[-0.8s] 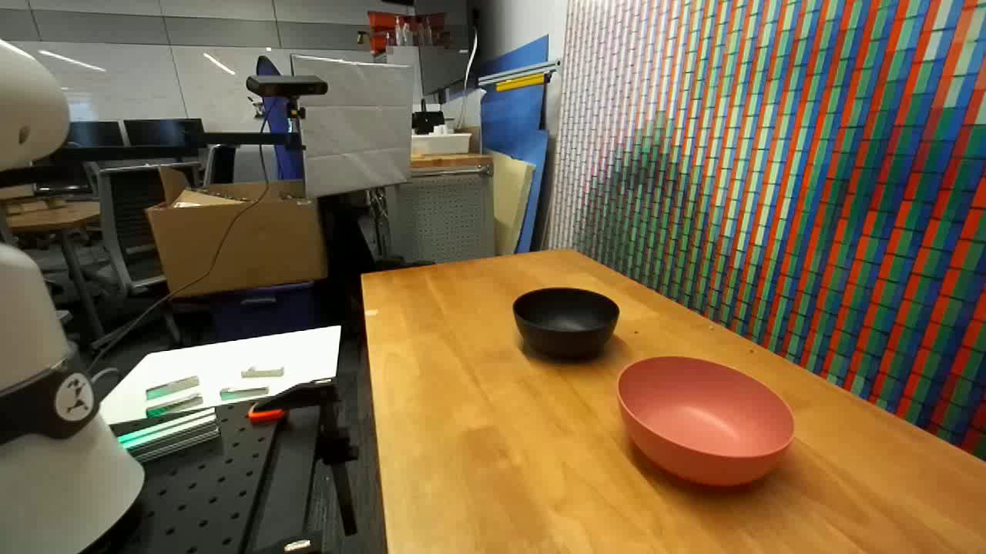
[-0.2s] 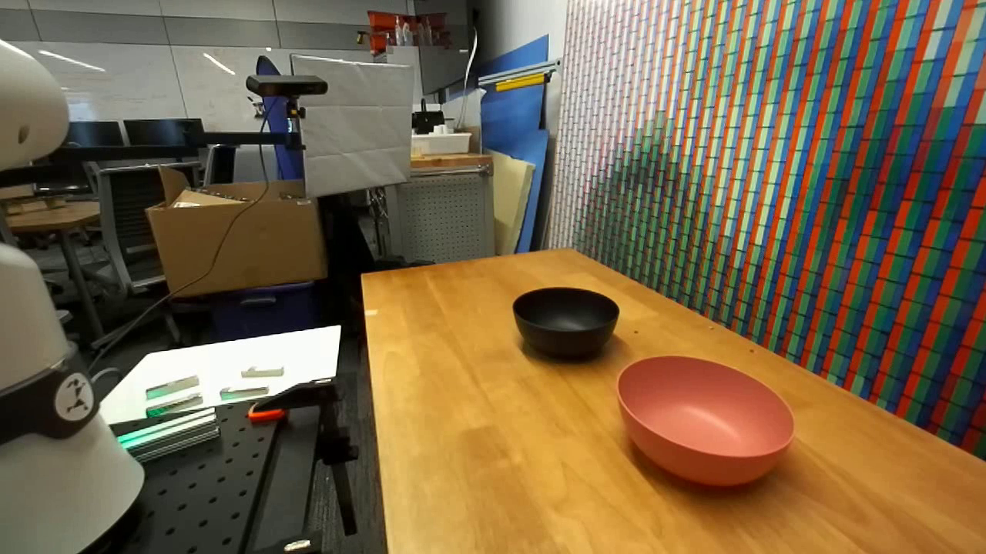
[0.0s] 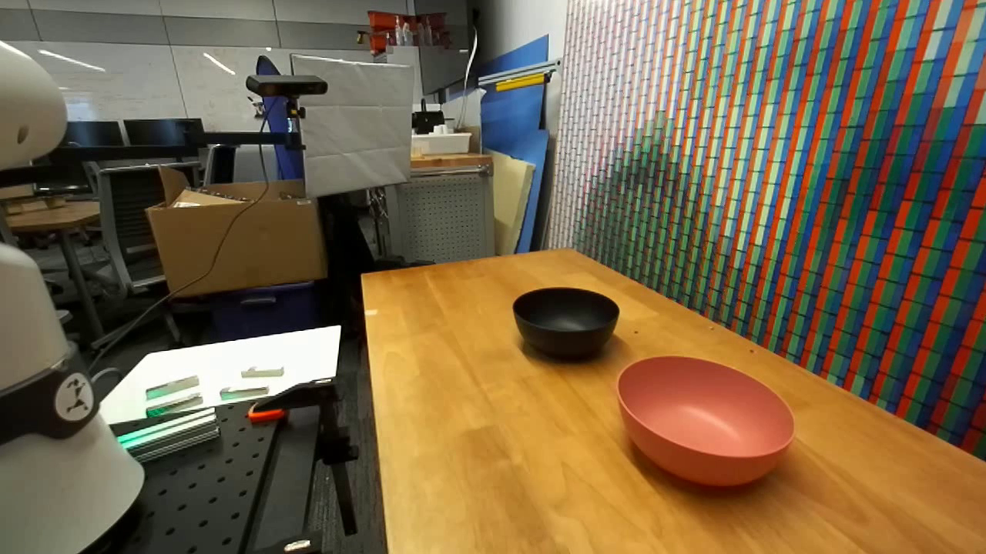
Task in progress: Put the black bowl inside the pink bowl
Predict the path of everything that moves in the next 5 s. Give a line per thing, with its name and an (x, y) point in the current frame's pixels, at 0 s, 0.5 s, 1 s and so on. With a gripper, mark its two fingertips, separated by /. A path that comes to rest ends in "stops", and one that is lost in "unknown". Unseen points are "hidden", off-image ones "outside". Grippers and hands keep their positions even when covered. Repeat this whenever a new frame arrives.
black bowl: (565, 323) (565, 323) (565, 323) (565, 323) (564, 325) (562, 328) (565, 331) (597, 334) (607, 263) (673, 261) (726, 286)
gripper: outside (585, 54)/(558, 53) (585, 211)/(560, 197) (583, 308)/(557, 290) (577, 360)/(553, 338) (579, 368)/(564, 355) (586, 362)/(582, 359) (613, 361)/(611, 358) (621, 274)/(620, 273) (681, 254)/(681, 253) (740, 302)/(739, 301)

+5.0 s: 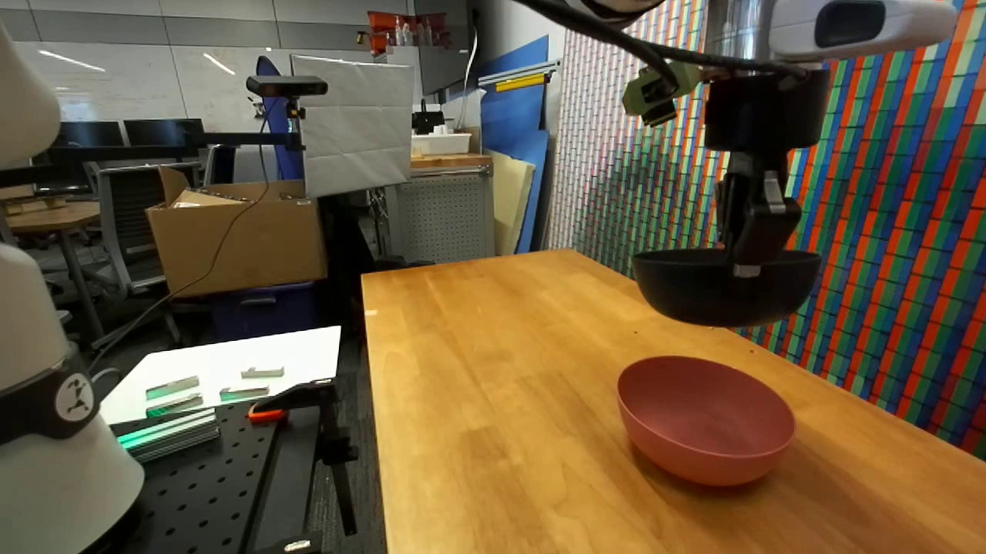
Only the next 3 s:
black bowl: (726, 286) (678, 342) (679, 354) (696, 384) (709, 406) stops
gripper: (740, 302)/(739, 301) (681, 369)/(680, 367) (686, 380)/(686, 378) (710, 387)/(708, 383) (742, 374)/(724, 342) (702, 215)/(678, 192) (655, 65)/(616, 70)

